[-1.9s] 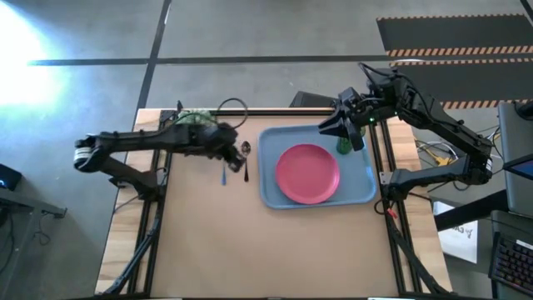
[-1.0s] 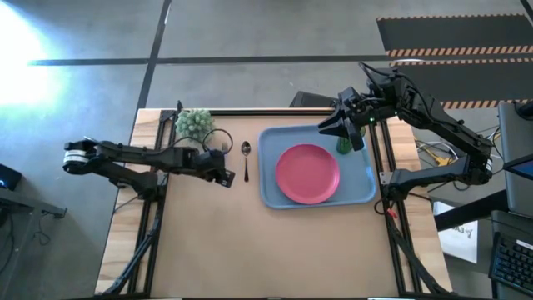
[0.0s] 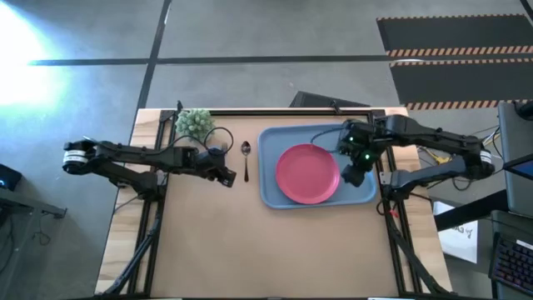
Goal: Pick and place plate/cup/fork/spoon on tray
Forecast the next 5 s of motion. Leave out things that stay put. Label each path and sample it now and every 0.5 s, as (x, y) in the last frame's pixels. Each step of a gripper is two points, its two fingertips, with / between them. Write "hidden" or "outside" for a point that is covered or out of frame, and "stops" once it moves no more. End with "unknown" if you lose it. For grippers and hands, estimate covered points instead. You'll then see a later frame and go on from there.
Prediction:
pink plate: (307, 173) (307, 173) (307, 173) (309, 173) (311, 173) (313, 173) (319, 172) (325, 171) (329, 171) stops
robot's left gripper: (230, 174)/(232, 175) (230, 174)/(231, 175) (230, 174)/(231, 175) (230, 174)/(231, 175) (230, 174)/(231, 175) (230, 174)/(231, 175) (230, 174)/(231, 175) (230, 174)/(231, 175) (230, 174)/(231, 175) (217, 179)/(218, 180) (226, 165)/(227, 166)
robot's right gripper: (343, 180)/(345, 177) (322, 187)/(323, 184) (324, 191)/(324, 191) (324, 194)/(324, 194) (335, 194)/(335, 194) (330, 190)/(330, 190) (319, 193)/(319, 193) (335, 195)/(335, 195) (318, 188)/(318, 188) (303, 165)/(303, 165) (304, 161)/(304, 158)

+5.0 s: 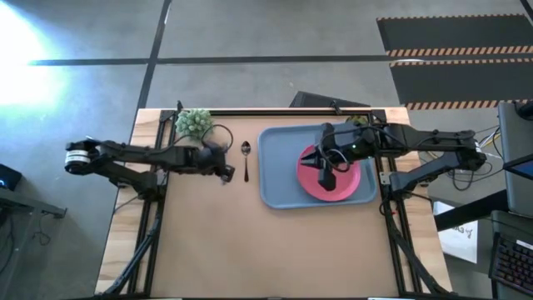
blue fork: (224, 164) (224, 164) (227, 164) (231, 163) (232, 163) (232, 162) (240, 143) (268, 152) (290, 162) (284, 169) (289, 170)
robot's left gripper: (226, 165)/(227, 166) (225, 167)/(230, 169) (223, 165)/(232, 168) (232, 166)/(240, 169) (231, 168)/(235, 170) (232, 169)/(232, 169) (240, 146)/(240, 146) (269, 155)/(269, 155) (289, 166)/(289, 166) (285, 174)/(285, 174) (285, 166)/(285, 166)

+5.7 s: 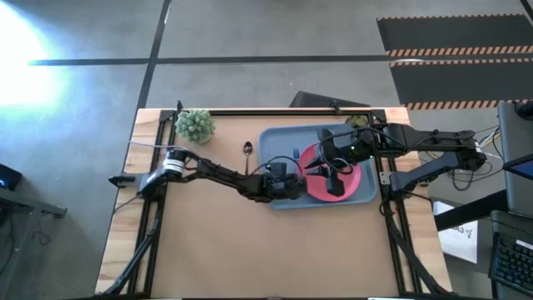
robot's left gripper: (297, 174)/(297, 174) (291, 173)/(291, 173) (291, 174)/(291, 174) (291, 175)/(291, 175) (289, 175)/(292, 175) (268, 169)/(271, 169) (261, 171)/(266, 172) (251, 166)/(258, 167) (246, 162)/(253, 163) (246, 170)/(252, 171) (249, 166)/(256, 167)

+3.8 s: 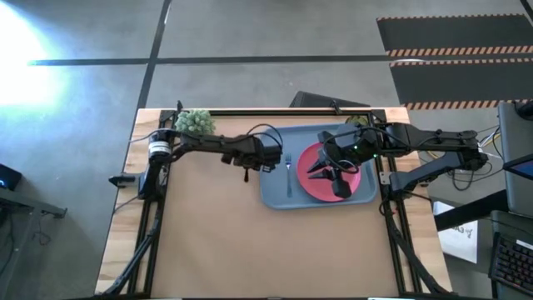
dark metal spoon: (247, 162) (248, 161) (249, 161) (250, 161) (251, 161) (250, 161) (261, 145) (279, 169) stops
robot's left gripper: (246, 161)/(252, 163) (243, 164)/(250, 166) (246, 169)/(253, 170) (249, 162)/(255, 163) (250, 162)/(254, 162) (251, 163)/(251, 163) (261, 146)/(261, 146) (281, 170)/(281, 170) (279, 171)/(279, 171) (278, 171)/(278, 171) (282, 176)/(282, 176)

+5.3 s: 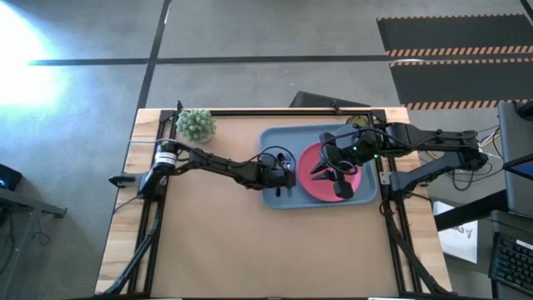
blue tray: (316, 166) (316, 166) (316, 166) (316, 166) (316, 166) (316, 166) (316, 166) (316, 166) (314, 167) (302, 171) (281, 178)
pink plate: (329, 171) (329, 171) (329, 171) (329, 171) (329, 171) (329, 171) (329, 171) (329, 171) (327, 172) (314, 177) (292, 184)
green translucent cup: (354, 132) (354, 132) (354, 132) (354, 132) (354, 132) (354, 132) (354, 132) (354, 132) (352, 133) (340, 138) (318, 145)
blue fork: (289, 176) (289, 176) (289, 176) (289, 176) (289, 176) (289, 176) (289, 176) (289, 176) (287, 176) (273, 181) (252, 188)
dark metal spoon: (280, 174) (279, 175) (278, 175) (278, 175) (278, 175) (278, 175) (278, 175) (278, 175) (276, 176) (262, 180) (241, 188)
robot's left gripper: (281, 176)/(282, 176) (280, 173)/(285, 173) (269, 135)/(273, 136) (242, 138)/(246, 141) (258, 166)/(259, 167) (274, 175)/(274, 175) (269, 175)/(269, 175) (267, 176)/(267, 176) (262, 179)/(262, 179) (248, 185)/(248, 185) (228, 192)/(228, 192)
robot's right gripper: (315, 177)/(313, 174) (315, 178)/(314, 174) (320, 181)/(319, 179) (341, 150)/(341, 150) (357, 130)/(357, 130) stops

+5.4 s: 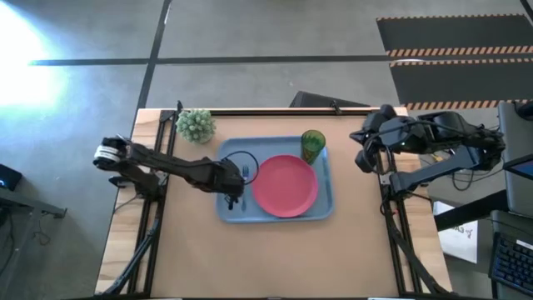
blue tray: (274, 179) (274, 179) (274, 179) (274, 179) (274, 180) (275, 183) (279, 190) (282, 194) stops
pink plate: (285, 186) (285, 186) (285, 186) (285, 186) (285, 187) (286, 190) (289, 197) (293, 202) stops
green translucent cup: (312, 147) (312, 147) (312, 147) (312, 147) (313, 148) (315, 152) (320, 159) (325, 164) stops
blue fork: (245, 188) (245, 188) (245, 188) (245, 188) (245, 189) (246, 191) (249, 197) (252, 201) stops
dark metal spoon: (233, 187) (233, 187) (233, 187) (233, 187) (233, 188) (234, 190) (237, 196) (240, 200) stops
robot's left gripper: (225, 180)/(225, 180) (219, 165)/(219, 165) (220, 166)/(220, 166) (219, 166)/(219, 166) (219, 166)/(219, 166) (218, 169)/(218, 169) (218, 171)/(218, 171) (222, 171)/(222, 171) (230, 191)/(230, 191) (226, 202)/(226, 202) (226, 206)/(226, 206)
robot's right gripper: (351, 136)/(351, 136) (337, 176)/(337, 176) (321, 208)/(321, 208) (321, 211)/(321, 211) (311, 216)/(311, 216) (314, 225)/(314, 225) (319, 233)/(319, 233) (327, 241)/(327, 241) (318, 213)/(318, 213) (332, 192)/(332, 192) (330, 194)/(330, 194)

